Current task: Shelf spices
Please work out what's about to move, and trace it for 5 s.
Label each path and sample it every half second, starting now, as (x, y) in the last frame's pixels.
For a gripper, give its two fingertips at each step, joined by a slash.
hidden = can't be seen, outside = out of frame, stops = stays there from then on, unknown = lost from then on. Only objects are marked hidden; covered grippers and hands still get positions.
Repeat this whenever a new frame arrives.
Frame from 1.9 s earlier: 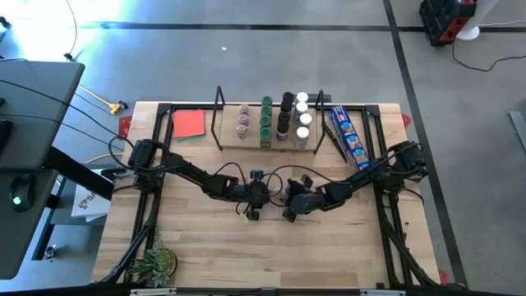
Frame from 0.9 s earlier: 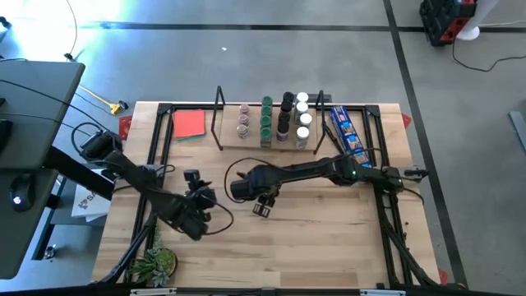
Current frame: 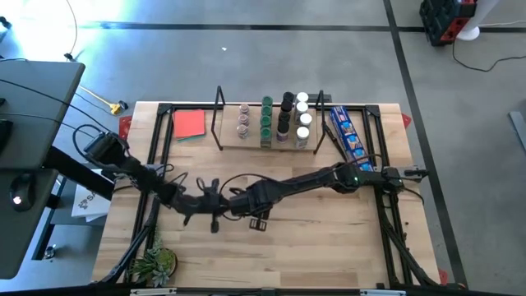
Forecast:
robot's left gripper: (239, 206)/(239, 206) (246, 207)/(246, 207) (246, 207)/(246, 208) (243, 207)/(243, 207) (235, 204)/(235, 204) (231, 209)/(231, 209) (230, 212)/(230, 212) (231, 210)/(231, 210) (232, 210)/(232, 210) (233, 208)/(233, 208) (236, 205)/(236, 205)
robot's right gripper: (262, 210)/(264, 203) (258, 209)/(260, 202) (257, 211)/(259, 203) (252, 212)/(255, 199) (262, 212)/(262, 198) (272, 210)/(272, 196) (282, 228)/(282, 213) (265, 240)/(265, 225) (244, 217)/(243, 203) stops

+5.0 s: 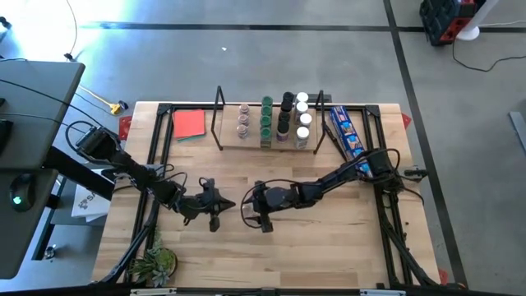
small clear spice jar: (248, 210) (248, 208) (245, 197) (237, 156) (239, 138) (237, 140) (235, 142) (237, 143) (238, 141) stops
robot's left gripper: (236, 205)/(236, 205) (236, 205)/(236, 206) (233, 205)/(233, 205) (224, 191)/(224, 191) (229, 185)/(229, 185) (235, 187)/(235, 187) stops
robot's right gripper: (245, 219)/(243, 205) (244, 216)/(243, 206) (241, 206)/(241, 197) (231, 156)/(233, 148) (235, 141)/(238, 134) (235, 142)/(238, 135) (230, 139)/(232, 131) (232, 144)/(235, 137) (234, 141)/(238, 134) (236, 138)/(241, 129) (235, 139)/(240, 128)

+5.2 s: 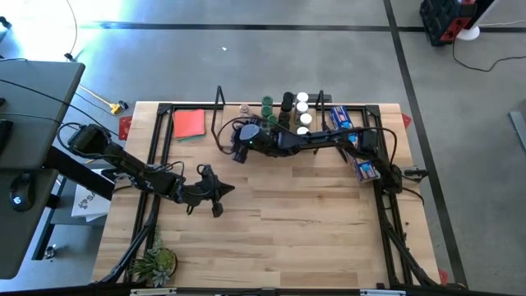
robot's right gripper: (231, 139)/(237, 127) (249, 153)/(248, 139) (279, 136)/(279, 129) (272, 119)/(273, 116) (272, 120)/(272, 118) (267, 120)/(267, 118) (264, 118)/(264, 116) (266, 155)/(266, 153) (265, 151)/(265, 150) (262, 145)/(262, 144) (261, 145)/(261, 144)

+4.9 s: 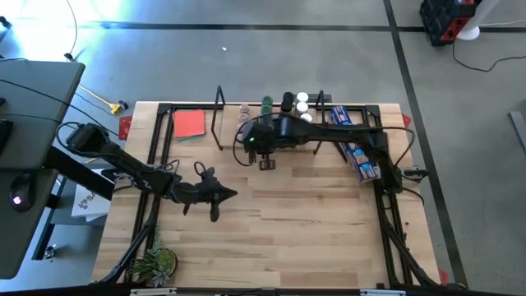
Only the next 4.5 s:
robot's left gripper: (237, 193)/(237, 193) (211, 165)/(211, 165) (199, 150)/(199, 150) (210, 174)/(210, 174) (211, 168)/(211, 168) (211, 168)/(211, 168) (209, 166)/(209, 167) stops
robot's right gripper: (257, 144)/(257, 143) (308, 161)/(308, 160) (333, 166)/(333, 165) (336, 178)/(335, 177) (334, 183)/(334, 183) stops

